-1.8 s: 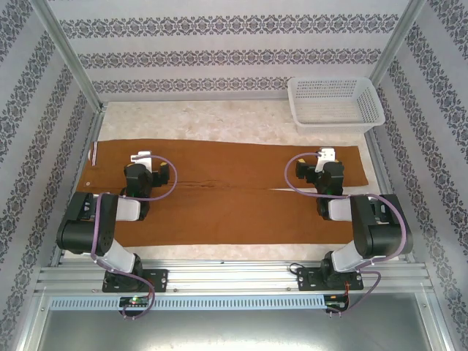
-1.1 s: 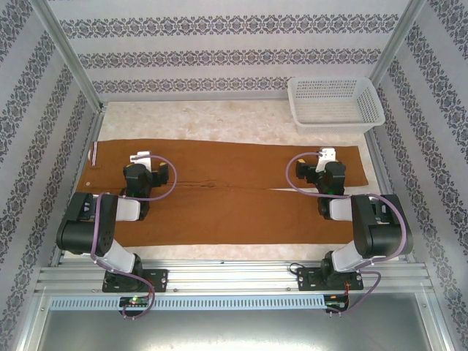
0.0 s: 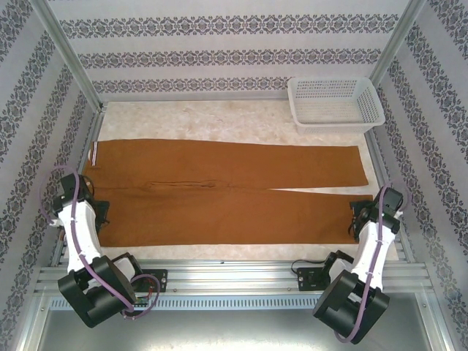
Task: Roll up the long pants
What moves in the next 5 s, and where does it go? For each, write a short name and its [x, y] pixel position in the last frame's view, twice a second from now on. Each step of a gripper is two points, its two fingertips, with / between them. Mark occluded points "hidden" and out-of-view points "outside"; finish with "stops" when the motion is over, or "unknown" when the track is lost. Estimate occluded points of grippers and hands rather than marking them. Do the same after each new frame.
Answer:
brown long pants: [219, 193] [219, 193] [219, 193] [219, 192] [219, 191] [219, 190] [219, 184] [218, 171] [216, 163] stops
robot's left gripper: [94, 244]/[101, 216] [101, 248]/[107, 220] [101, 245]/[105, 217] [97, 256]/[100, 228] [87, 249]/[91, 224] [89, 236]/[90, 229] [87, 225]/[87, 224] [83, 190]/[83, 190] [87, 157]/[87, 157] [87, 151]/[90, 129] [97, 137]/[97, 137]
robot's right gripper: [356, 209]/[359, 230] [351, 229]/[352, 244] [353, 237]/[353, 238] [353, 236]/[353, 236] [355, 230]/[355, 231] [355, 228]/[355, 229] [357, 222]/[357, 222] [367, 188]/[367, 189] [359, 140]/[359, 141] [354, 123]/[361, 140] [357, 119]/[357, 120]

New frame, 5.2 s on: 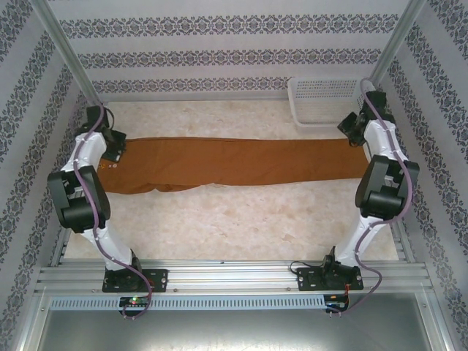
brown long pants: [216, 162] [216, 162] [217, 162] [220, 165] [254, 172] [238, 168] [223, 161] [199, 158] [192, 163] stops
robot's left gripper: [120, 150]/[121, 149] [120, 160]/[131, 138] [117, 158]/[128, 136] [115, 158]/[126, 136] [114, 155]/[126, 132] [112, 151]/[124, 127] [110, 150]/[121, 125] [105, 152]/[116, 127] [104, 152]/[115, 128] [105, 154]/[116, 130] [142, 157]/[142, 157]
robot's right gripper: [344, 129]/[350, 135] [356, 140]/[373, 153] [350, 153]/[365, 162] [357, 160]/[358, 160] [393, 161]/[394, 162] [346, 118]/[348, 119] [227, 100]/[227, 101] [159, 89]/[160, 90] [151, 128]/[152, 129] [140, 128]/[150, 144] [205, 122]/[205, 122]

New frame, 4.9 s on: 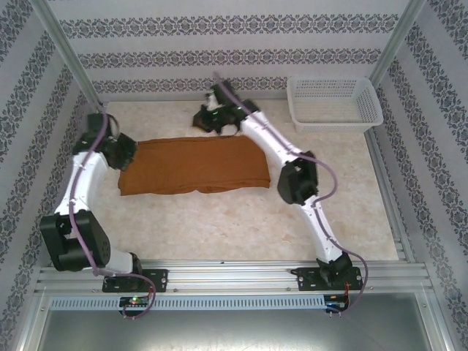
brown long pants: [194, 164] [195, 163] [201, 164] [211, 170] [215, 167] [215, 166] [215, 166] [216, 162] [217, 149] [204, 155] [204, 155]
robot's left gripper: [134, 152]/[135, 152] [163, 168]/[163, 168] [175, 139]/[175, 139] [209, 133]/[209, 133] [195, 119]/[213, 105] [179, 179]/[199, 163] [198, 168]/[198, 167] [206, 165]/[206, 165] [209, 143]/[210, 142] [180, 151]/[201, 138] [168, 166]/[189, 150]
robot's right gripper: [194, 126]/[194, 126] [251, 166]/[252, 166] [234, 201]/[235, 201] [198, 204]/[199, 204] [212, 184]/[231, 171] [246, 187]/[264, 169] [255, 168]/[255, 167] [259, 167]/[259, 167] [243, 185]/[257, 175] [230, 209]/[237, 191] [219, 224]/[223, 205]

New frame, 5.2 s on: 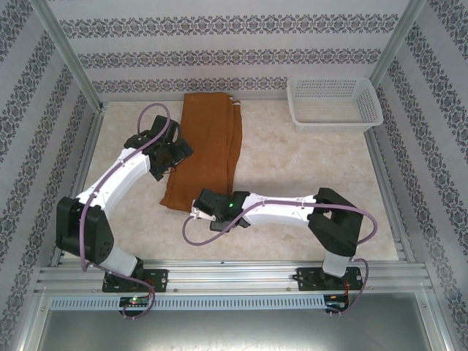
brown long pants: [204, 155] [204, 153] [205, 150] [207, 147] [208, 144] [208, 142] [208, 140] [207, 140] [207, 140] [207, 139] [206, 136]
robot's left gripper: [165, 170]/[186, 154] [164, 172]/[185, 154] [158, 193]/[175, 172] [165, 209]/[178, 186] [172, 192]/[176, 184] [178, 165]/[179, 164] [178, 165]/[179, 164] [176, 165]/[177, 163] [176, 165]/[177, 163] [170, 169]/[184, 150] [160, 165]/[173, 142]
robot's right gripper: [219, 221]/[222, 203] [221, 209]/[221, 209] [216, 197]/[216, 197] [218, 190]/[218, 189] [220, 189]/[220, 188] [222, 165]/[222, 165] [230, 162]/[237, 153] [216, 191]/[222, 174] [215, 189]/[218, 171] [216, 178]/[216, 177] [212, 166]/[213, 165]

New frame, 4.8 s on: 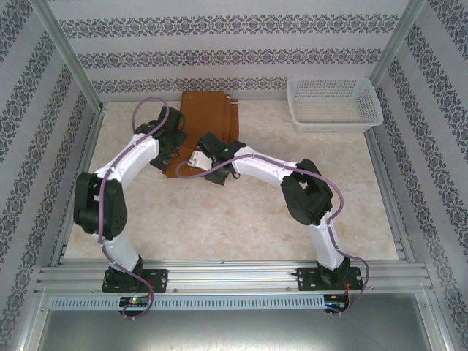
brown long pants: [206, 136] [207, 135] [209, 134] [212, 134] [215, 134] [217, 132] [217, 136] [216, 145] stops
robot's left gripper: [164, 163]/[177, 141] [166, 179]/[179, 157] [171, 169]/[178, 156] [175, 160]/[175, 159] [175, 160]/[175, 159] [172, 166]/[182, 148] [172, 161]/[183, 138] [178, 152]/[182, 144] [181, 147]/[191, 129] [199, 149]/[199, 149] [192, 158]/[193, 158]
robot's right gripper: [215, 173]/[215, 172] [210, 167]/[211, 166] [211, 172]/[212, 171] [211, 187]/[219, 163] [212, 177]/[211, 156] [220, 160]/[221, 158] [215, 161]/[217, 159] [216, 180]/[218, 180] stops

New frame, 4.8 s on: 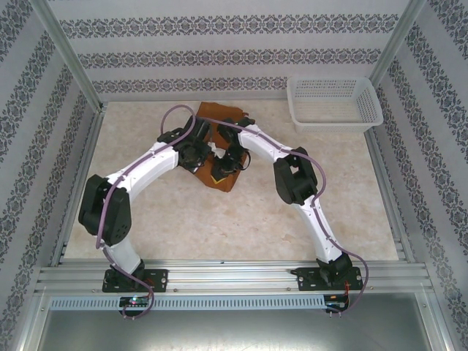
brown long pants: [216, 145] [218, 142] [220, 139] [221, 138] [219, 136] [213, 138] [212, 141] [215, 143] [222, 143] [223, 141] [223, 138]
robot's left gripper: [201, 159]/[201, 158] [189, 157]/[189, 157] [195, 148]/[195, 148] [195, 147]/[195, 147] [195, 148]/[195, 147] [190, 150]/[202, 131] [173, 147]/[186, 125] [175, 160]/[188, 139] [191, 149]/[193, 147] stops
robot's right gripper: [217, 182]/[219, 182] [218, 181]/[220, 181] [228, 180]/[242, 174] [209, 182]/[220, 161] [222, 178]/[227, 161] [226, 173]/[227, 172] [222, 170]/[223, 169] [220, 174]/[221, 174] [220, 177]/[228, 172] [208, 187]/[218, 163] [229, 170]/[233, 157]

